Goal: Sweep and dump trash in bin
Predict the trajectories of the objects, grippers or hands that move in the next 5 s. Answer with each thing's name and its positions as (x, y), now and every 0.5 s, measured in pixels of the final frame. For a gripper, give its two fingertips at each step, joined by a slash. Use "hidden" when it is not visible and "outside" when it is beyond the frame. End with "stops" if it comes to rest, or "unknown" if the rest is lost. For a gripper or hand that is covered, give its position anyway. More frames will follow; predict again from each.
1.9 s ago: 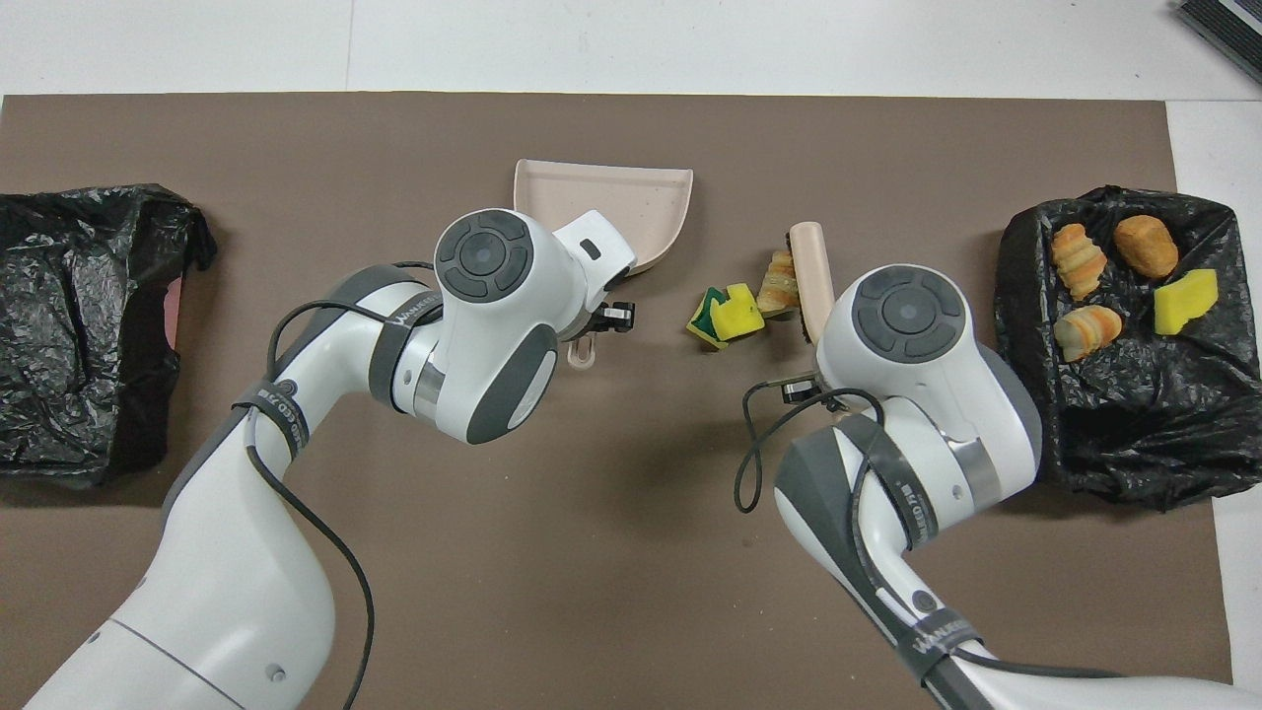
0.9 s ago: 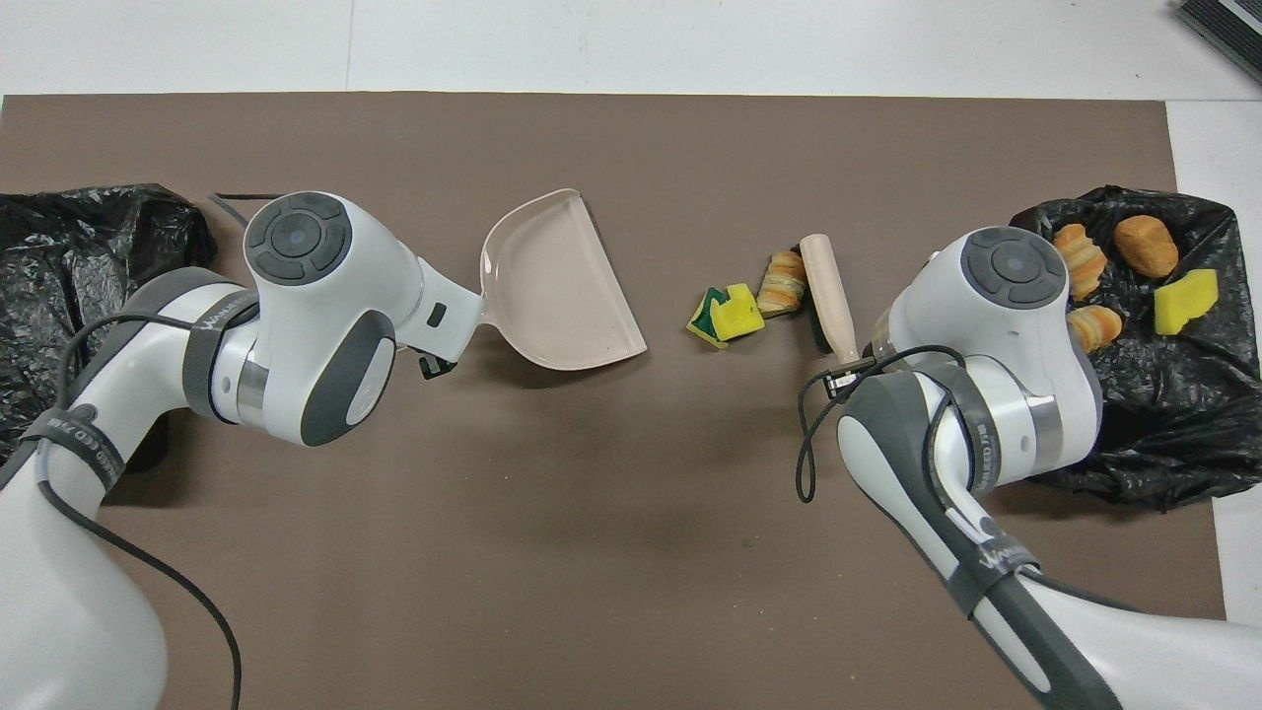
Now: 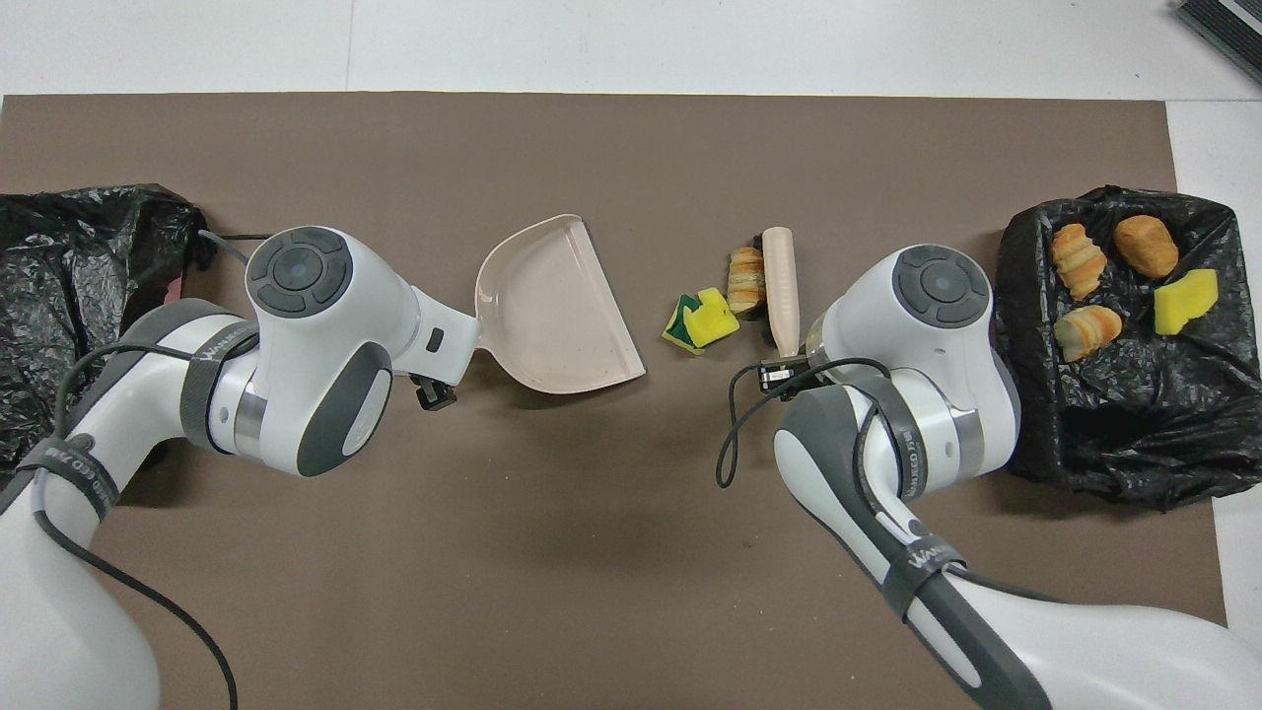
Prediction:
beige dustpan: (534, 310) (538, 308) (537, 326) (530, 329) (525, 322) (515, 305) (499, 291) (473, 288) (429, 317) (431, 371) (466, 388)
beige hand brush: (785, 347) (781, 345) (759, 351) (677, 363) (607, 361) (595, 381) (623, 400) (666, 422) (672, 452) (641, 492) (594, 469)
small croissant: (747, 278) (742, 278) (718, 280) (636, 287) (584, 285) (544, 290) (512, 285) (483, 282) (450, 311) (453, 362) (484, 373)
yellow sponge piece: (712, 316) (706, 317) (677, 327) (580, 364) (550, 373) (538, 355) (562, 379) (594, 421) (596, 422) (590, 419) (550, 380)
green and yellow sponge piece: (686, 325) (681, 325) (668, 324) (613, 319) (553, 348) (537, 343) (532, 342) (502, 337) (448, 373) (444, 425) (486, 443)
robot's left gripper: (443, 382)/(419, 331) (439, 361)/(430, 339) (434, 358)/(430, 334) (427, 359)/(423, 335) (426, 362)/(420, 339) (422, 361)/(411, 340) (406, 351)/(392, 331) (379, 351)/(366, 330) (304, 349)/(299, 324) (321, 393)/(320, 368) (364, 419)/(362, 394)
robot's right gripper: (808, 387)/(789, 389) (798, 387)/(779, 389) (788, 390)/(769, 391) (687, 411)/(668, 413) (612, 416)/(592, 414) (573, 444)/(553, 442) (656, 453)/(633, 451) (685, 479)/(663, 478) (688, 504)/(667, 504) (660, 544)/(640, 544) (582, 508)/(562, 507)

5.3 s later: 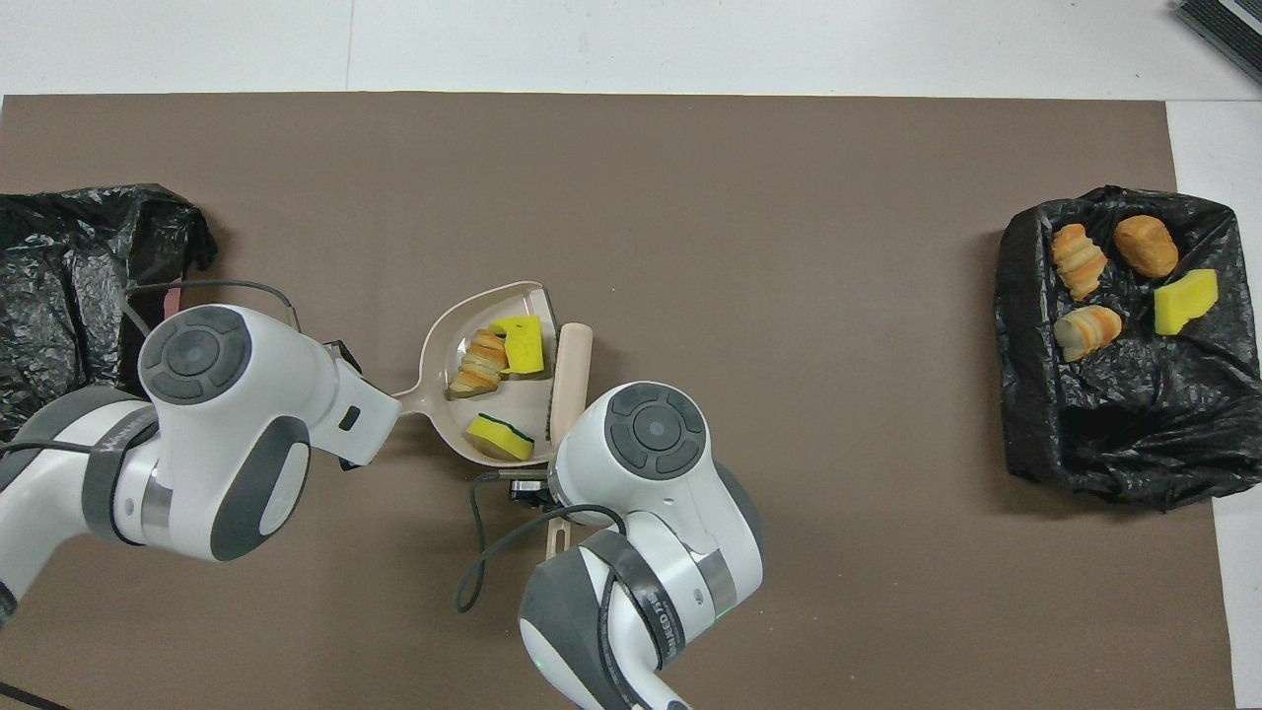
beige dustpan: (469, 379) (408, 326) (281, 271) (85, 250) (0, 284) hidden hidden hidden hidden hidden (96, 244)
beige hand brush: (564, 446) (621, 476) (634, 527) (596, 582) stops
small croissant: (479, 361) (411, 311) (279, 259) (128, 223) hidden (2, 282) (76, 302) (92, 307) stops
yellow sponge piece: (521, 343) (445, 281) (303, 215) (144, 170) hidden (15, 263) (46, 347) (48, 365) stops
green and yellow sponge piece: (501, 436) (452, 372) (340, 302) (136, 272) (9, 326) (11, 353) (63, 265) (71, 248) (71, 248) hidden hidden
robot's left gripper: (372, 422)/(365, 398) (338, 413)/(326, 392) (204, 354)/(182, 338) outside outside outside outside outside outside outside outside
robot's right gripper: (572, 499)/(551, 497) (660, 524)/(638, 523) (645, 593)/(623, 593) (616, 630)/(594, 632) (648, 582)/(570, 587) (760, 450)/(672, 463) (948, 359)/(857, 385) (1124, 331)/(1029, 354) (1220, 341)/(1119, 354) (1245, 353)/(1140, 361) (1255, 355)/(1150, 361)

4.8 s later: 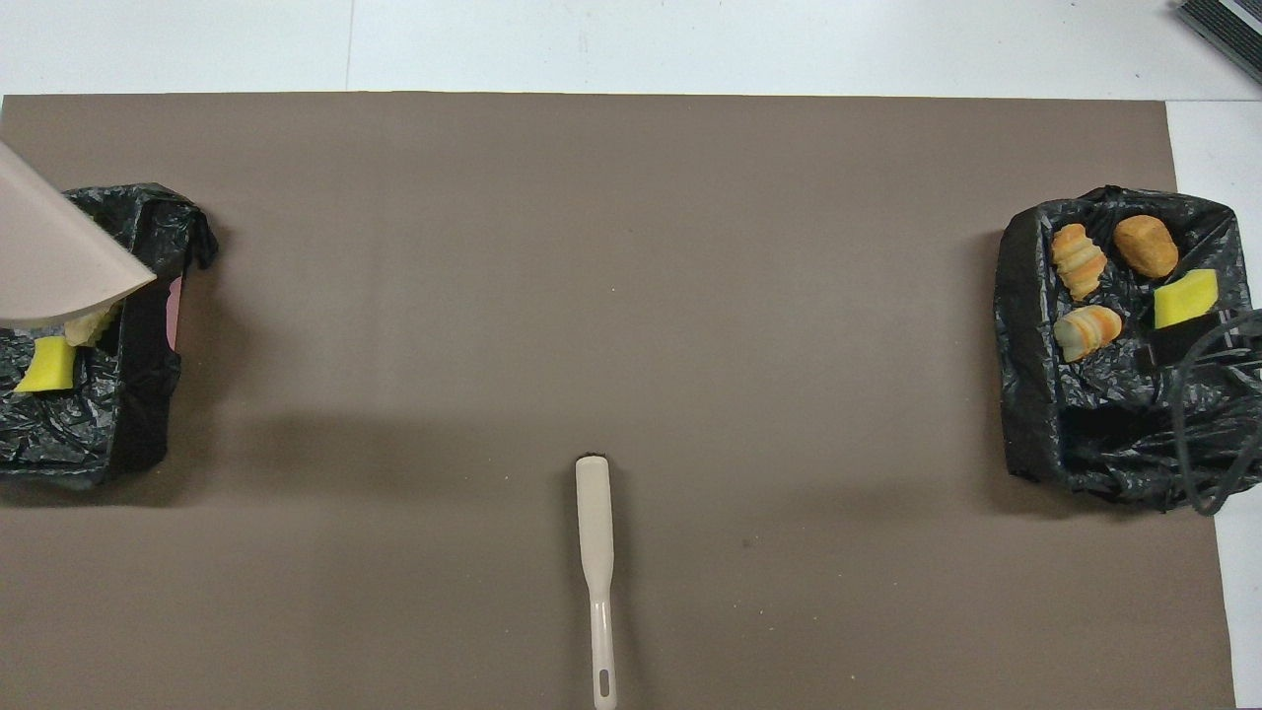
beige dustpan: (24, 256) (265, 214) (494, 237) (590, 285) (605, 318) stops
robot's left gripper: outside (209, 314)/(177, 304) (489, 327)/(461, 324) (599, 392)/(573, 390) (606, 407)/(581, 406) (615, 393)/(542, 396) (461, 350)/(378, 354) (274, 355)/(181, 355) (175, 342)/(67, 346) (147, 352)/(31, 355) (153, 344)/(39, 348)

